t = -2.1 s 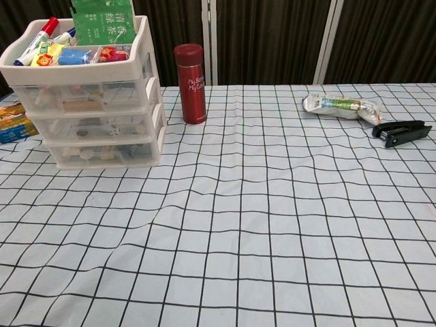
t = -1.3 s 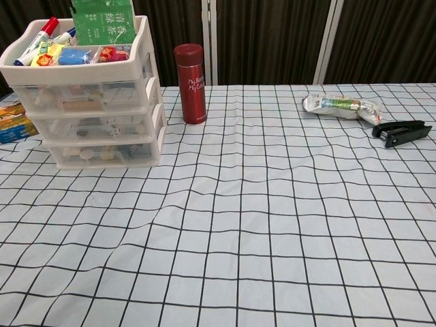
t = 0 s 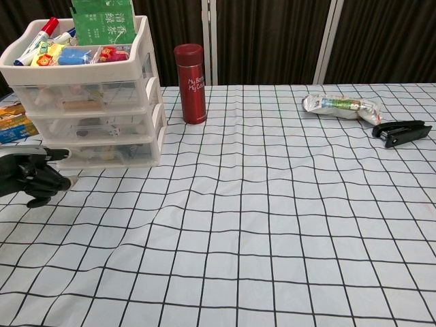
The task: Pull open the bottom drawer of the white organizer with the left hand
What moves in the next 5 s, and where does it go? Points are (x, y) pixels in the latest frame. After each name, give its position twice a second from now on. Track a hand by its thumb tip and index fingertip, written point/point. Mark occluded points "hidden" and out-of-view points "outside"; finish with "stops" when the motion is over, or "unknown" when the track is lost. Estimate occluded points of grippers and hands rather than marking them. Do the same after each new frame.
left robot hand: (77, 178)/(86, 161) (96, 180)/(104, 164) (103, 180)/(111, 167) (108, 176)/(116, 163) (113, 177)/(120, 164) (114, 181)/(123, 166) (104, 189)/(118, 169) (70, 186)/(91, 161) (39, 169)/(62, 139) (44, 170)/(65, 150) (45, 173)/(64, 154)

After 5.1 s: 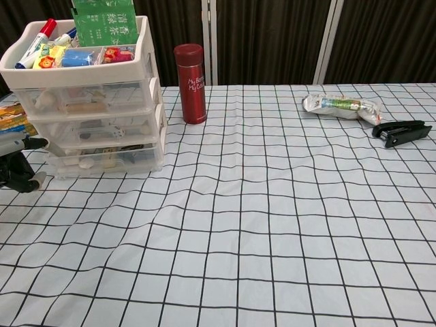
clear plastic bottom drawer: (105, 159) (102, 164) (95, 184) stops
left robot hand: (45, 174)/(64, 155) (42, 176)/(63, 164) (34, 175)/(41, 184) (23, 151)/(32, 159) (24, 151)/(43, 138) (40, 163)/(61, 136) (51, 162)/(73, 143) (58, 166)/(87, 153) (68, 171)/(97, 163) (75, 178)/(101, 172) (81, 181)/(103, 176)

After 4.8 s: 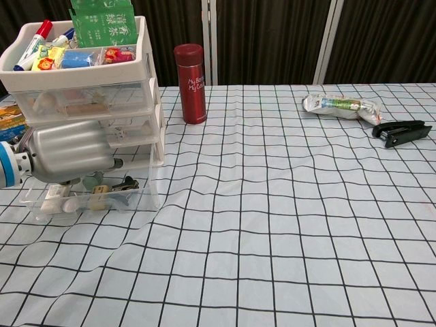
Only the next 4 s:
small green block: (93, 179) (92, 178) (90, 176) (77, 153) (20, 123) hidden (34, 178) (37, 172) (37, 171)
left robot hand: (80, 179)/(104, 174) (82, 182)/(102, 177) (79, 179)/(99, 174) (67, 158)/(86, 151) (13, 130)/(27, 121) outside (1, 173)/(18, 157) (2, 171)/(28, 131) outside

